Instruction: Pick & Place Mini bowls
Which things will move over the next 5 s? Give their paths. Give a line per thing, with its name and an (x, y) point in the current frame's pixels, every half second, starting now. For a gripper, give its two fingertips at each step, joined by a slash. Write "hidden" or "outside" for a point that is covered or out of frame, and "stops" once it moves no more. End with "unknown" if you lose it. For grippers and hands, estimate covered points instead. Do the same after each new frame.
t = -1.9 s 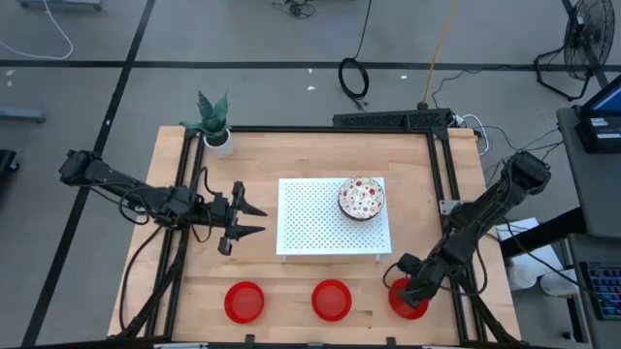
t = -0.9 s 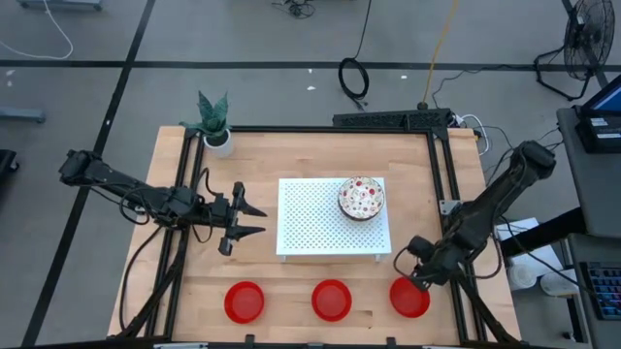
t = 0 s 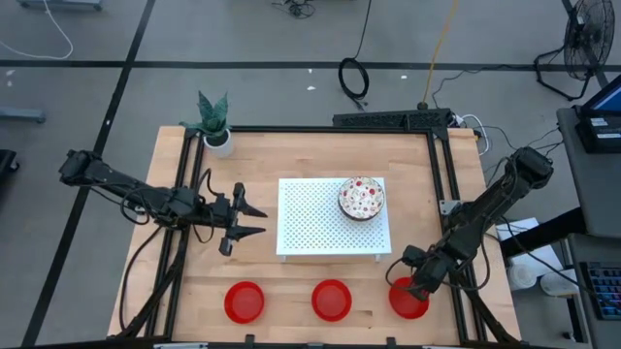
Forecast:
red mini bowl: (408, 298) (405, 307) (380, 241) (355, 175) (337, 131) (332, 122) (321, 118) (293, 116) (292, 163) (297, 204) (306, 217)
robot's left gripper: (268, 217)/(266, 229) (269, 217)/(266, 230) (269, 211)/(268, 225) (287, 166)/(292, 178) (313, 131)/(321, 143) (309, 114)/(317, 125) (304, 104)/(305, 105) (274, 97)/(274, 97) (287, 140)/(287, 140) (299, 183)/(299, 183) (303, 201)/(303, 201)
robot's right gripper: (417, 285)/(418, 283) (409, 294)/(409, 294) (386, 273)/(386, 273) (374, 141)/(374, 141) (352, 116)/(352, 116) (348, 118)/(348, 118) (337, 127)/(338, 125) (351, 142)/(364, 131) (372, 155)/(384, 145) (375, 174)/(386, 162) (379, 198)/(387, 184)

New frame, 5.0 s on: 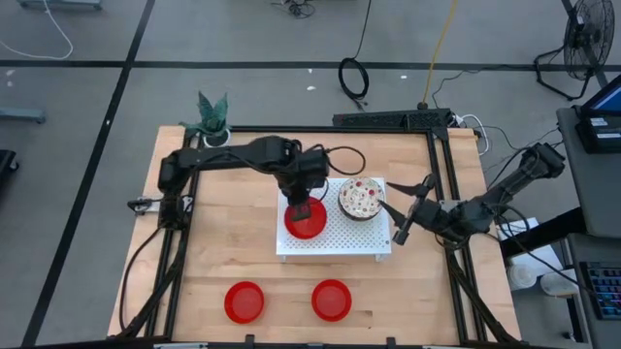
robot's left gripper: (303, 201)/(303, 201) (299, 201)/(299, 203) (285, 186)/(289, 197) (257, 214)/(260, 229) (236, 258)/(240, 270) (240, 287)/(246, 295) (226, 284)/(233, 291) (227, 286)/(234, 293) (224, 284)/(230, 291) (231, 278)/(236, 285) (232, 277)/(235, 286)
robot's right gripper: (379, 198)/(387, 184) (382, 213)/(388, 198) stops

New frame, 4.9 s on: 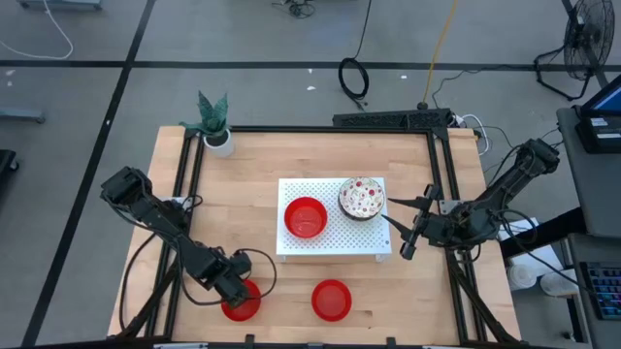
red mini bowl: (241, 300) (241, 300) (241, 300) (241, 300) (241, 300) (241, 300) (241, 300) (241, 300) (241, 300) (245, 304) (265, 277)
robot's left gripper: (232, 277)/(235, 286) (232, 277)/(235, 286) (235, 280)/(238, 288) (235, 279)/(238, 288) (235, 279)/(238, 288) (235, 279)/(238, 288) (235, 279)/(238, 288) (235, 279)/(238, 288) (236, 283)/(237, 285) (244, 285)/(244, 286) (257, 258)/(257, 259)

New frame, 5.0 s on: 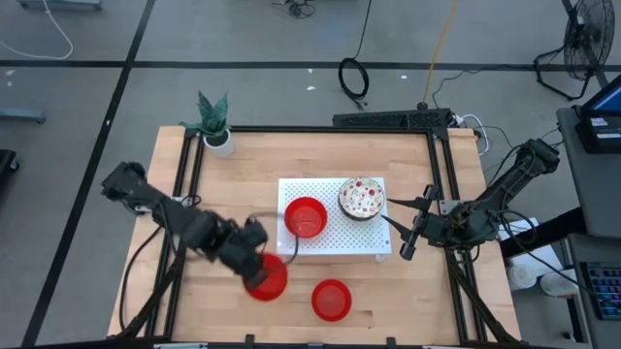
red mini bowl: (265, 277) (280, 241) (295, 205) (303, 208) (305, 213) (306, 215) (310, 223) stops
robot's left gripper: (257, 258)/(257, 259) (276, 220)/(277, 220) (286, 192)/(287, 192) (294, 192)/(295, 193) (295, 196)/(296, 197) (295, 197)/(298, 201) (296, 205)/(298, 209) (291, 177)/(293, 181) (297, 186)/(299, 192) (310, 193)/(310, 193) (311, 195)/(311, 195)

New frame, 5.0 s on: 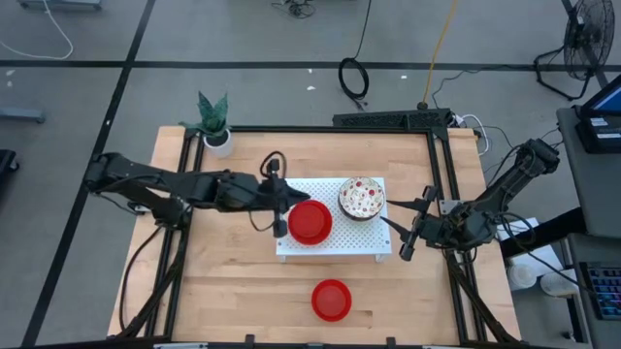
robot's left gripper: (311, 195)/(311, 195) (307, 202)/(307, 202) (307, 200)/(307, 200) (311, 200)/(311, 200) (329, 221)/(329, 221) (335, 220)/(335, 220) (331, 211)/(331, 211) (295, 218)/(295, 218) (271, 235)/(271, 236) (273, 237)/(274, 238) (280, 227)/(281, 231)
robot's right gripper: (381, 215)/(387, 202) (381, 215)/(387, 202) (381, 215)/(387, 202) (381, 215)/(387, 202) (381, 215)/(387, 202) (381, 215)/(387, 202) (381, 215)/(387, 202) (381, 216)/(386, 202) (356, 274)/(354, 261) (346, 315)/(342, 302) (346, 301)/(350, 287)

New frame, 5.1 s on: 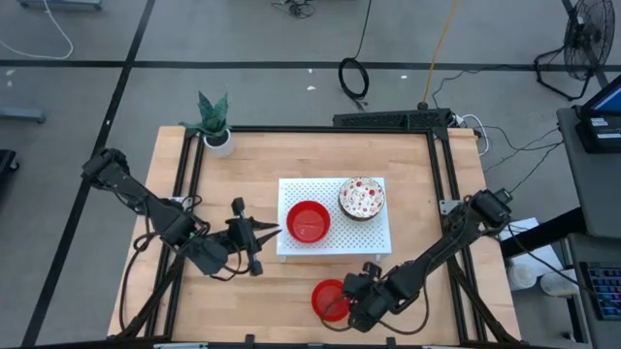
red mini bowl: (331, 300) (336, 315) (341, 330) (345, 334) (328, 272) (316, 209) (316, 184) (312, 179) (296, 186) (287, 159) (305, 172)
robot's left gripper: (281, 225)/(282, 229) (284, 228)/(285, 233) (284, 228)/(285, 233) (285, 236)/(285, 241) (290, 239)/(291, 244) (296, 202)/(299, 207) (297, 183)/(307, 200) (296, 174)/(303, 184) (282, 167)/(282, 168) (269, 137)/(269, 137) (296, 150)/(296, 150)
robot's right gripper: (347, 303)/(351, 289) (346, 300)/(350, 290) (343, 309)/(343, 308) (353, 342)/(353, 342) (330, 248)/(330, 248) (331, 193)/(331, 193) (332, 181)/(332, 181) (334, 178)/(334, 178) (333, 198)/(338, 192) (363, 214)/(369, 208) (387, 210)/(392, 203)

